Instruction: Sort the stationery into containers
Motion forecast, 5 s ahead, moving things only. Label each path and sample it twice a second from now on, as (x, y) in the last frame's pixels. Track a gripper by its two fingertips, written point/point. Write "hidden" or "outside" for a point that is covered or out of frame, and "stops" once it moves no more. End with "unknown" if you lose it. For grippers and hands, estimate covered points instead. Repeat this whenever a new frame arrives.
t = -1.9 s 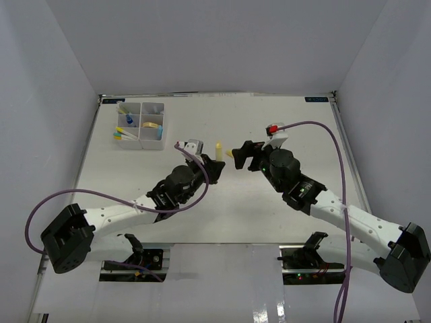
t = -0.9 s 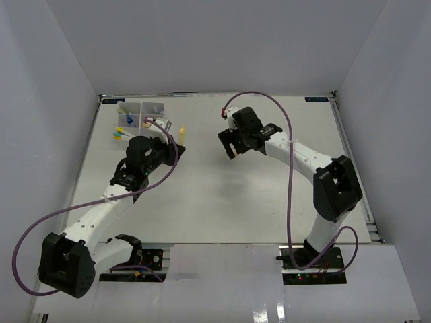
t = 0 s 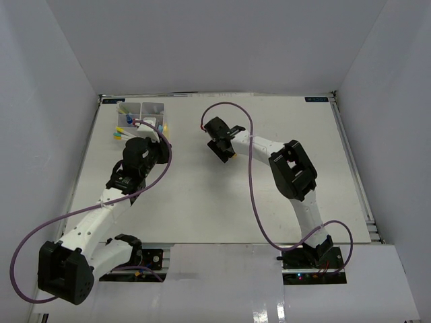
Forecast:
yellow highlighter: (166, 133) (165, 133) (168, 134) (179, 137) (191, 143) (197, 148) (198, 151) (203, 148) (205, 145) (205, 141) (205, 139)
yellow highlighter cap: (232, 155) (231, 155) (231, 155) (235, 158) hidden (216, 119) (205, 119) (204, 121) (204, 124) (205, 123) (206, 121)
robot's left gripper: (167, 144)/(170, 144) (166, 144)/(169, 144) (169, 145)/(172, 145) (179, 144)/(182, 145) (192, 150)/(194, 152) (200, 158)/(201, 161) (201, 158)/(202, 161) (203, 155)/(204, 157) (208, 153)/(210, 155) (208, 149)/(210, 151) (208, 147)/(210, 149)
robot's right gripper: (227, 157)/(237, 148) (227, 156)/(234, 149) (229, 154)/(232, 150) (231, 153)/(235, 150) (225, 128)/(230, 125) (211, 121)/(215, 118) (203, 117)/(206, 114) (202, 120)/(205, 118) (203, 122)/(205, 120) (204, 120)/(207, 118) (205, 119)/(208, 117)

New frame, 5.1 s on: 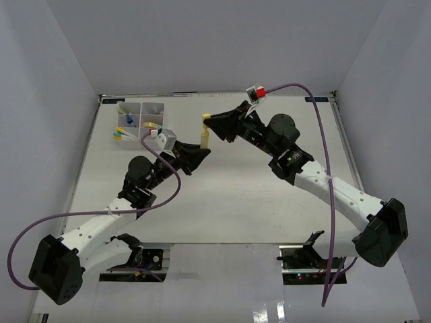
yellow highlighter: (205, 139) (206, 139) (206, 137) (208, 135) (209, 135) (211, 137) (211, 137) (211, 137) (212, 135) (212, 142) (211, 145)
yellow highlighter cap: (206, 120) (207, 120) (207, 122) (209, 122) (210, 123) (212, 125) (213, 125) (212, 125) (217, 124) (218, 132) (217, 136)
robot's left gripper: (208, 147)/(210, 149) (209, 147)/(211, 149) (209, 145)/(211, 147) (211, 143)/(213, 145) (213, 143)/(215, 145) (213, 144)/(215, 146) (214, 143)/(216, 146) (213, 142)/(215, 144) (214, 140)/(216, 143) (212, 148)/(214, 151) (211, 150)/(214, 153)
robot's right gripper: (205, 119)/(208, 117) (205, 118)/(209, 116) (206, 120)/(209, 118) (207, 121)/(210, 119) (208, 122)/(211, 119) (211, 124)/(214, 121) (211, 127)/(215, 123) (211, 131)/(220, 121) (216, 131)/(232, 119) (218, 128)/(235, 119) (213, 131)/(227, 125)

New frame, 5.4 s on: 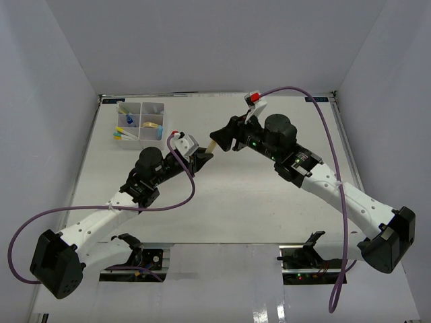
yellow highlighter: (211, 147) (211, 146) (211, 147) (209, 150) (208, 152) (207, 150) (207, 147) (208, 145) (209, 142) (209, 140) (208, 139)
robot's left gripper: (211, 151)/(213, 154) (211, 151)/(213, 154) (211, 153)/(213, 156) (209, 156)/(211, 159) (207, 158)/(209, 161) (205, 154)/(207, 156) (207, 152)/(209, 154) (208, 149)/(210, 151) (209, 147)/(211, 149) (209, 144)/(211, 146) (208, 143)/(211, 145)
robot's right gripper: (211, 133)/(221, 129) (212, 133)/(219, 130) (211, 135)/(216, 132) (210, 139)/(215, 137) (207, 141)/(212, 139) (205, 138)/(210, 136) (206, 136)/(211, 134) (206, 133)/(211, 131) (207, 132)/(213, 130) stops

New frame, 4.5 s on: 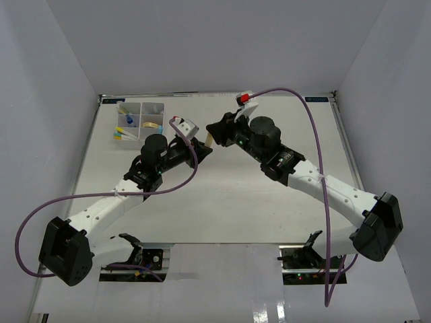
yellow highlighter: (209, 140) (208, 139) (208, 147) (205, 143) (204, 141) (209, 147) (216, 154) (218, 156) (222, 156) stops
yellow highlighter cap: hidden hidden hidden (205, 131) (205, 130) (212, 135) (218, 143) (220, 146) (224, 145) hidden hidden
robot's left gripper: (209, 144)/(211, 146) (208, 143)/(211, 145) (209, 151)/(211, 154) (205, 149)/(207, 151) (206, 146)/(208, 148) (212, 152)/(214, 155) (218, 161)/(219, 164) (220, 163)/(221, 167) (216, 154)/(221, 172) (205, 130)/(219, 139) (219, 127)/(235, 135)
robot's right gripper: (206, 130)/(211, 129) (205, 130)/(210, 128) (206, 135)/(211, 133) (208, 167)/(216, 163) (212, 168)/(229, 160) (222, 165)/(236, 152) (213, 161)/(222, 149) (212, 158)/(215, 153) (220, 155)/(223, 152) stops

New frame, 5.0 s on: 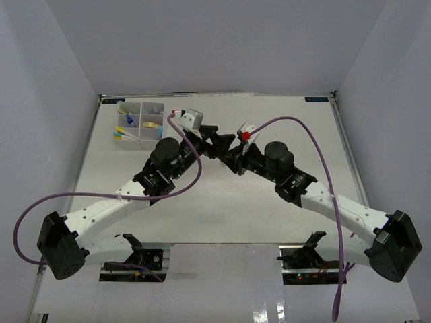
yellow highlighter: (224, 157) (224, 157) hidden hidden hidden hidden hidden hidden (152, 137) stops
robot's left gripper: (218, 127)/(235, 135) (223, 133)/(232, 136) (226, 134)/(231, 137) (221, 132)/(227, 134) (176, 113)/(183, 114) (143, 105)/(149, 104) (137, 108)/(142, 107) (141, 113)/(146, 112) (141, 118)/(150, 117) (125, 106)/(147, 102) (111, 136)/(138, 136)
robot's right gripper: (219, 156)/(222, 153) (219, 156)/(222, 153) (219, 156)/(222, 153) (216, 162)/(229, 149) (230, 168)/(247, 155) (236, 176)/(254, 163) (236, 178)/(253, 164) (236, 178)/(253, 164) (238, 177)/(255, 163) (253, 165)/(274, 154) (282, 160)/(308, 155)

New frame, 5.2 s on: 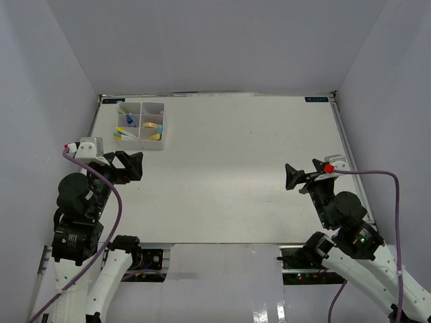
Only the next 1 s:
robot's left gripper: (114, 151)/(140, 151) (122, 169)/(146, 167) (129, 172)/(151, 169)

